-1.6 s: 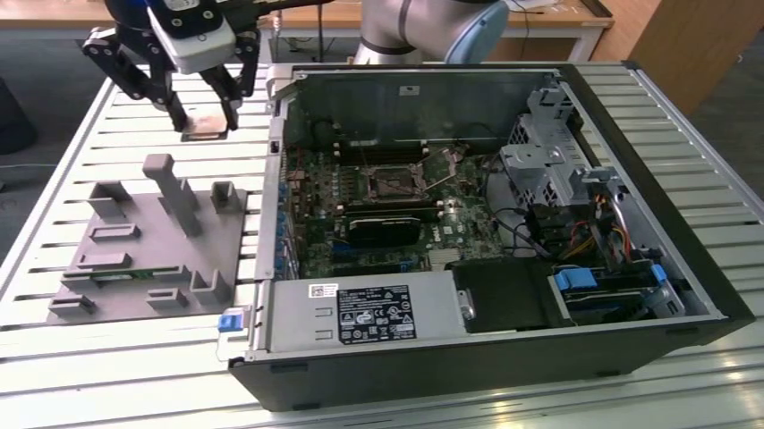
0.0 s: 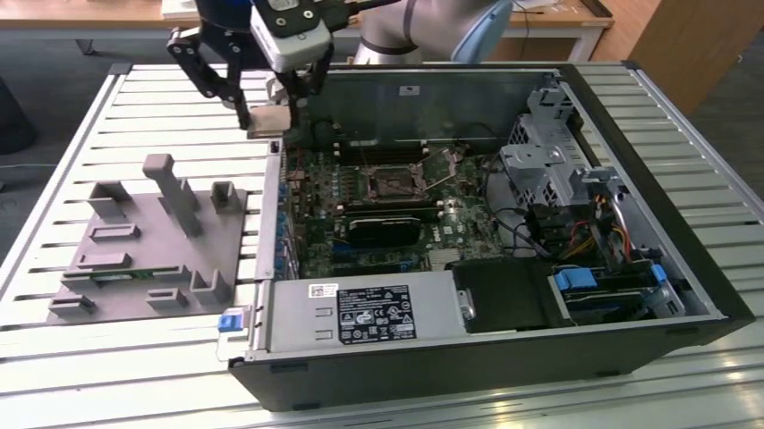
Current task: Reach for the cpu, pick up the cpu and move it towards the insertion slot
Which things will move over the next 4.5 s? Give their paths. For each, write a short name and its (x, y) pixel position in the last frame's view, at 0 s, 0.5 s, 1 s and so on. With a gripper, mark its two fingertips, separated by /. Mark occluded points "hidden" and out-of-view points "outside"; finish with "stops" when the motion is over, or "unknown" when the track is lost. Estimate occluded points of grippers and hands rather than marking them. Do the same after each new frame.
silver square CPU: (269, 120) (287, 118) (305, 115) (324, 112) (338, 108) (352, 105) (366, 102) (385, 102) (403, 101) (420, 100)
gripper: (311, 129)/(267, 130) (330, 127)/(287, 127) (346, 123)/(304, 124) (361, 120)/(320, 120) (376, 116)/(335, 116) (390, 113)/(350, 113) (403, 110)/(364, 111) (421, 110)/(383, 110) (439, 110)/(401, 110) (455, 110)/(418, 110)

